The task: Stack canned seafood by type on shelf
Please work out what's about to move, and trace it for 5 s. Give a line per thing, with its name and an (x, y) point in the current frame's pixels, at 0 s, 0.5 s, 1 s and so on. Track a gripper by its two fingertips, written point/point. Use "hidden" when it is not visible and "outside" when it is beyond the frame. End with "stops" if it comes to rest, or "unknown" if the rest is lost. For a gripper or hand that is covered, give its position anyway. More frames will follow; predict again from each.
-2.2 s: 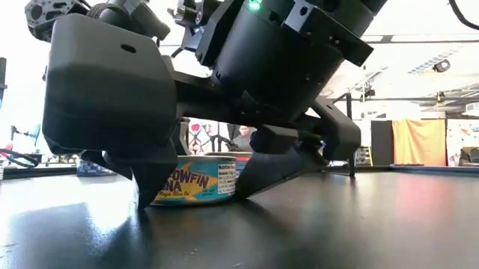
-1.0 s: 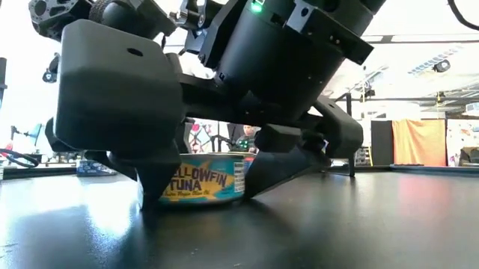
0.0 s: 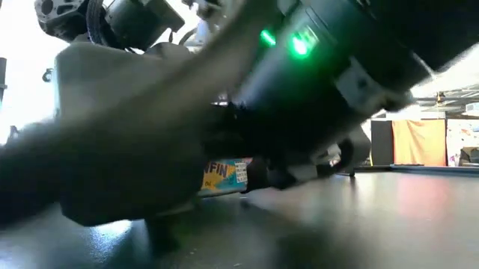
teal and yellow yellowfin tuna can: (201, 173) hidden hidden hidden hidden hidden (180, 143) (217, 68) (268, 81) (280, 100) (285, 106)
left gripper: (172, 183)/(201, 170) (184, 180)/(205, 170) (188, 178)/(207, 170) (191, 176)/(208, 169) (192, 172)/(207, 166) (183, 167)/(196, 161) (166, 146)/(177, 141) (183, 87)/(187, 84) (214, 78)/(218, 74) (242, 80)/(245, 77) (259, 84)/(262, 78)
right gripper: (150, 213)/(244, 192) (141, 211)/(233, 196) (135, 209)/(226, 193) (131, 207)/(220, 189) (127, 204)/(214, 183) (124, 198)/(208, 176) (148, 167)/(213, 154) (200, 88)/(247, 74) (257, 91)/(287, 92) (271, 110)/(294, 108) (276, 116)/(298, 113)

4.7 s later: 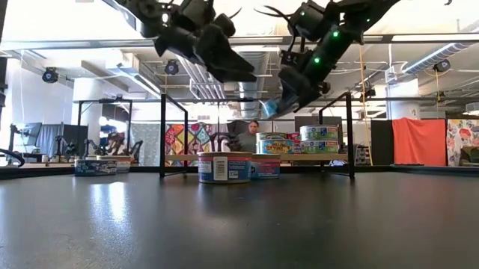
teal and yellow yellowfin tuna can: (283, 106) (286, 107) (276, 124) (273, 129) (273, 129) (274, 130) (274, 131) (274, 130) (273, 129) (271, 127) (269, 124)
left gripper: (253, 82)/(257, 78) (263, 85)/(265, 77) (261, 100)/(265, 95) (262, 117)/(266, 111) (265, 122)/(268, 117) (268, 125)/(270, 120) (271, 124)/(274, 120) (276, 121)/(279, 117) (278, 119)/(281, 115) (277, 116)/(280, 112) (276, 114)/(279, 110)
right gripper: (274, 117)/(295, 112) (278, 115)/(300, 114) (269, 133)/(291, 130) (267, 137)/(289, 134) (268, 138)/(290, 134) (269, 139)/(291, 135) (270, 140)/(292, 135) (271, 139)/(292, 135) (271, 138)/(291, 135) (270, 135)/(289, 133) (270, 132)/(287, 131)

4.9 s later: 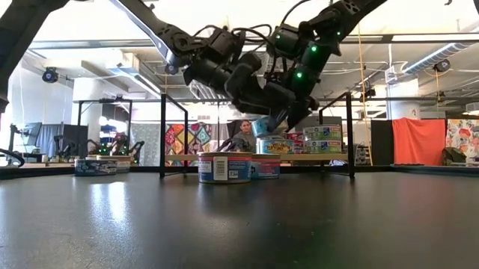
teal and yellow yellowfin tuna can: (269, 125) (269, 122) (269, 119) (245, 142) (238, 148) (237, 148) (243, 147) (251, 147) (259, 146) stops
teal and yellow yellowfin tuna can: (275, 147) (276, 147) (277, 147) (280, 147) (281, 147) (281, 147) (283, 147) (285, 147) stops
left gripper: (276, 114)/(279, 111) (277, 112)/(280, 109) (277, 110)/(280, 107) (273, 110)/(276, 107) (254, 103)/(257, 100) (238, 118)/(242, 116) (243, 125)/(246, 123) (251, 128)/(255, 127) (260, 132)/(263, 130) (256, 134)/(259, 133) (248, 136)/(251, 135)
right gripper: (269, 132)/(287, 132) (270, 129)/(288, 127) (270, 126)/(288, 122) (277, 129)/(293, 126) (273, 105)/(288, 106) (270, 49)/(288, 61) (275, 33)/(294, 50) (282, 29)/(300, 48) (288, 25)/(306, 46) (288, 55)/(305, 70) (287, 93)/(302, 101)

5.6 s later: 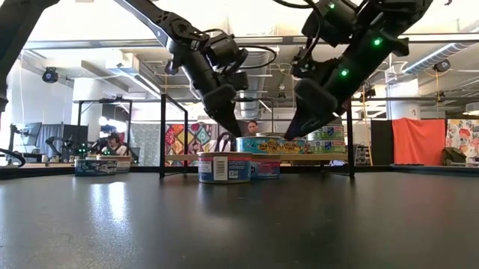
teal and yellow yellowfin tuna can: (259, 146) (255, 145) (251, 145) (248, 144) (248, 144) (248, 144) (248, 142) (247, 141) (252, 132) (261, 118) (269, 112)
blue and pink can: (259, 167) (255, 167) (251, 167) stops
left gripper: (238, 139)/(242, 137) (233, 143)/(237, 141) (229, 148)/(233, 145) (225, 150)/(229, 148) (224, 149)/(228, 147) (226, 150)/(230, 148) (226, 144)/(231, 142) (226, 142)/(231, 139) (228, 130)/(232, 128) (231, 112)/(235, 110) (233, 100)/(236, 97)
right gripper: (285, 140)/(298, 137) (270, 144)/(288, 142) (256, 148)/(278, 146) (244, 151)/(269, 150) (242, 151)/(269, 150) (243, 152)/(270, 151) (238, 151)/(268, 151) (236, 149)/(268, 149) (242, 139)/(273, 138) (254, 125)/(283, 122) (263, 119)/(290, 114)

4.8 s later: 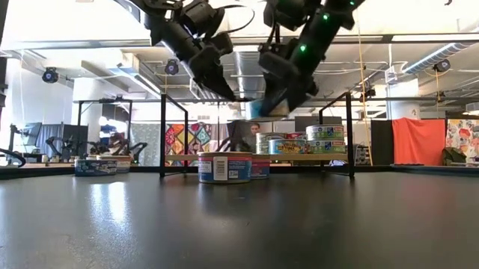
teal and yellow yellowfin tuna can: (267, 109) (271, 116) (276, 124) (279, 129) (278, 129) (277, 128) (276, 128) (275, 128) (277, 131) stops
left gripper: (233, 102)/(237, 99) (232, 97)/(236, 94) (232, 92)/(235, 89) (234, 88)/(237, 85) (241, 89)/(245, 85) (249, 90)/(253, 86) (256, 91)/(260, 86) (262, 99)/(266, 95) (269, 109)/(273, 105) (269, 114)/(273, 110) (267, 127)/(270, 123)
right gripper: (261, 116)/(289, 112) (267, 123)/(292, 118) (272, 131)/(295, 124) (276, 137)/(297, 129) (273, 136)/(297, 130) (270, 135)/(296, 131) (267, 134)/(295, 132) (268, 134)/(295, 131) (271, 137)/(297, 133) (269, 138)/(294, 135) (268, 138)/(293, 135)

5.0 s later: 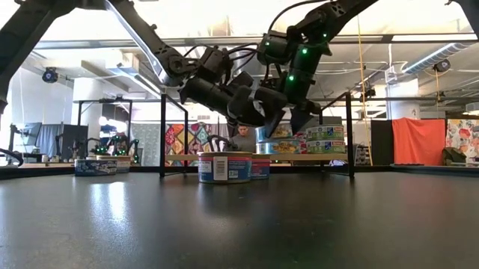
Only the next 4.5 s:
teal and yellow yellowfin tuna can: (274, 132) (264, 134) (299, 158) (318, 170) stops
teal and yellow yellowfin tuna can: (283, 147) (285, 147) (287, 147) (288, 147) (272, 146) (272, 146) (275, 146) stops
left gripper: (267, 127)/(270, 123) (272, 126)/(274, 123) (272, 125)/(275, 121) (261, 103)/(263, 99) (226, 96)/(228, 92) (219, 89)/(222, 85) (219, 90)/(221, 87) (219, 88)/(221, 84) (206, 75)/(209, 71) (200, 62)/(203, 58)
right gripper: (268, 138)/(293, 135) (274, 126)/(296, 126) (280, 130)/(300, 127) (279, 139)/(296, 136) (266, 137)/(284, 137) (272, 125)/(299, 126) (273, 132)/(302, 132) (272, 130)/(300, 130) (276, 109)/(305, 111) (305, 121)/(318, 122)

